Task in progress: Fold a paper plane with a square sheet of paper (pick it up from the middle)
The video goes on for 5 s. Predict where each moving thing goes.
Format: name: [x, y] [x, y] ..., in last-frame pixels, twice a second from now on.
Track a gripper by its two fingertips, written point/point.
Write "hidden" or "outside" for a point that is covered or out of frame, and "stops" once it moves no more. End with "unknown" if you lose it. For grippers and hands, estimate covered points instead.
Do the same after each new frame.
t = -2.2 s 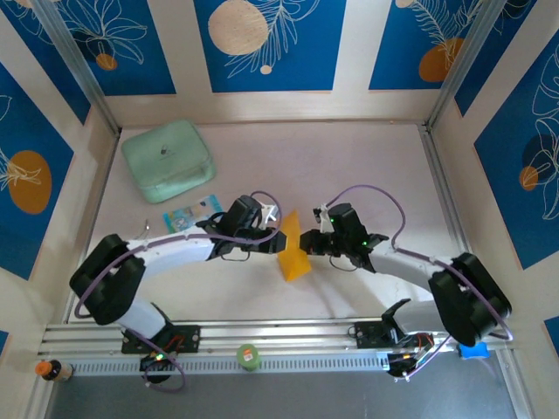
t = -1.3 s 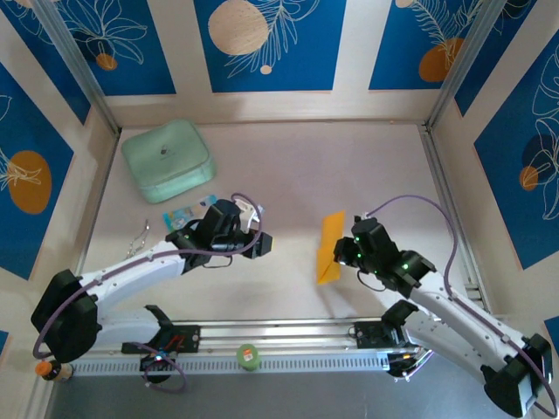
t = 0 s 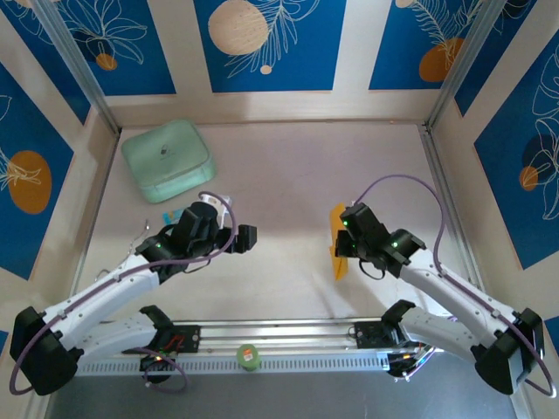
orange folded paper: [340, 242] [339, 234] [318, 239] [300, 246] stops
robot's left gripper: [223, 225]/[252, 230] [222, 223]/[250, 223] [204, 221]/[234, 218] [206, 229]/[234, 226] [238, 234]/[255, 229] [248, 233]/[264, 227] [265, 247]/[279, 241] [276, 253]/[287, 249] [278, 255]/[286, 251] [280, 254]/[287, 251] [284, 253]/[290, 250]
robot's right gripper: [345, 240]/[345, 240] [341, 225]/[341, 225] [322, 232]/[322, 231] [277, 242]/[291, 240] [314, 250]/[314, 250] [310, 250]/[310, 250] stops

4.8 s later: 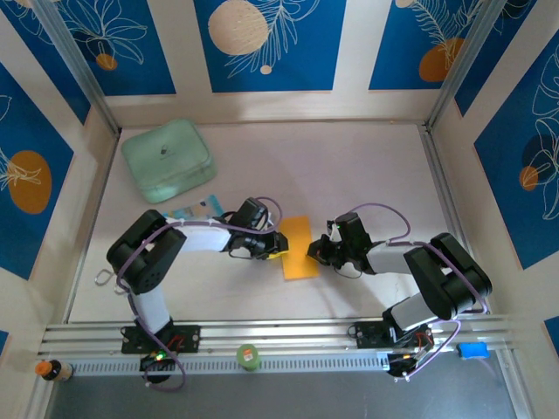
robot's left gripper: [282, 254]/[288, 251] [285, 253]/[288, 251] [286, 247]/[286, 247] [283, 249]/[283, 248] [283, 248]/[283, 248] [283, 248]/[283, 248] [283, 248]/[283, 248] [283, 248]/[283, 248] [283, 248]/[283, 248] [262, 243]/[271, 240] [274, 230]/[278, 229]
robot's right gripper: [308, 253]/[308, 253] [308, 253]/[308, 253] [293, 255]/[303, 254] [278, 278]/[288, 264] [279, 280]/[288, 264] [283, 273]/[291, 261] [283, 271]/[290, 263] [286, 270]/[290, 264] [289, 267]/[289, 267] [292, 267]/[292, 267] [286, 274]/[286, 274]

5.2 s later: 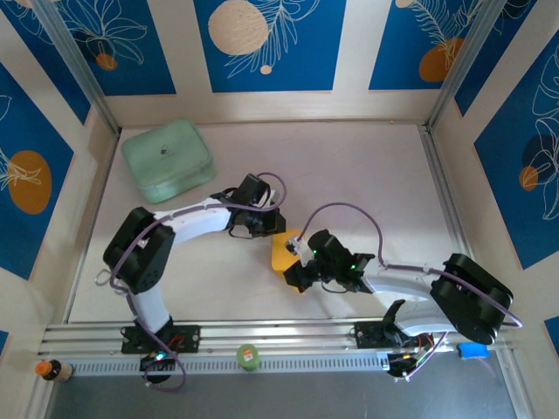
robot's left gripper: [281, 231]/[284, 231] [280, 244]/[283, 244] [281, 244]/[283, 244] [281, 244]/[283, 244] [281, 244]/[283, 244] [281, 244]/[283, 244] [281, 244]/[282, 244] [281, 244]/[282, 244] [276, 240]/[284, 239] [274, 241]/[276, 240] [283, 250]/[284, 249]
robot's right gripper: [284, 275]/[284, 274] [285, 274]/[286, 274] [290, 269]/[290, 269] [294, 268]/[295, 268] [296, 268]/[296, 268] [298, 268]/[298, 268] [298, 267]/[299, 267] [299, 268]/[299, 268] [297, 267]/[297, 267] stops

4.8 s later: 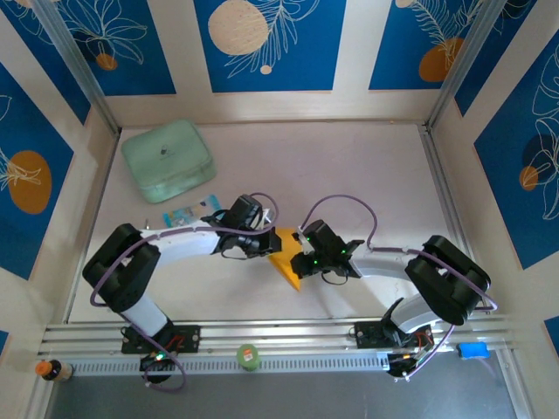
robot's left gripper: [281, 250]/[282, 250] [284, 254]/[284, 254] [284, 262]/[285, 262] stops
robot's right gripper: [295, 265]/[295, 265] [295, 265]/[295, 265] [294, 265]/[294, 265] [294, 265]/[294, 265] [294, 265]/[294, 265] [291, 263]/[294, 263] [286, 278]/[286, 278] [285, 279]/[285, 279] [290, 283]/[290, 283] [298, 290]/[298, 290] [287, 274]/[287, 274]

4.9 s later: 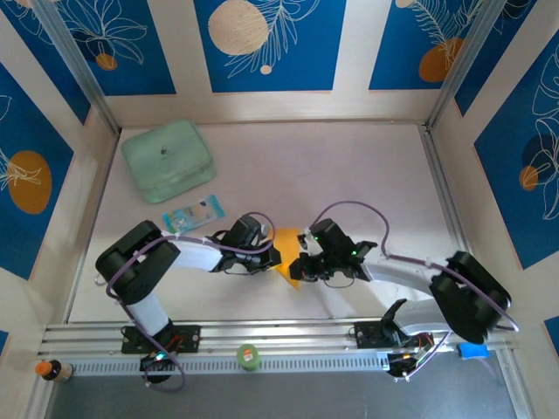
robot's left gripper: [281, 263]/[281, 263] [281, 263]/[281, 263] [276, 259]/[278, 258] [284, 269]/[285, 269] [282, 266]/[283, 265] [276, 260]/[276, 259] [266, 251]/[266, 251] [263, 243]/[264, 242] [278, 259]/[278, 259] stops
robot's right gripper: [290, 275]/[290, 275] [289, 281]/[289, 281] [290, 283]/[290, 283] [289, 282]/[289, 282] [287, 280]/[287, 280] [287, 279]/[287, 279] [287, 278]/[287, 278] [287, 278]/[288, 278] [288, 278]/[288, 278] [280, 269]/[280, 269] [285, 275]/[285, 275]

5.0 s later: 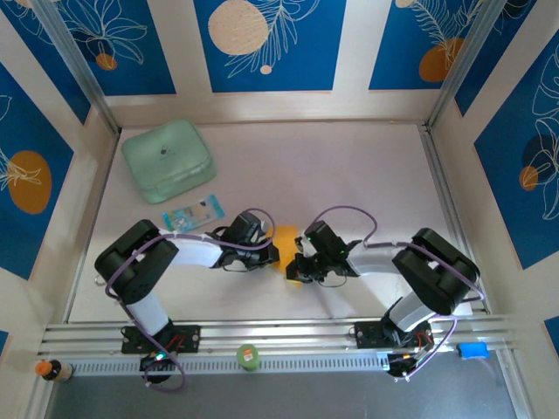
robot's left gripper: [278, 259]/[278, 259] [277, 258]/[277, 258] [276, 258]/[277, 258] [281, 254]/[282, 253] [285, 266]/[286, 266] [278, 260]/[279, 260] [261, 250]/[263, 249] [257, 242]/[263, 239] [259, 247]/[267, 243] stops
robot's right gripper: [287, 277]/[287, 277] [301, 288]/[301, 288] [290, 276]/[291, 276] [293, 281]/[293, 281] [292, 280]/[292, 281] [292, 280]/[292, 280] [294, 280]/[294, 280] [300, 255]/[307, 257] [295, 254]/[301, 257] [294, 256]/[297, 257] [295, 256]/[296, 256]

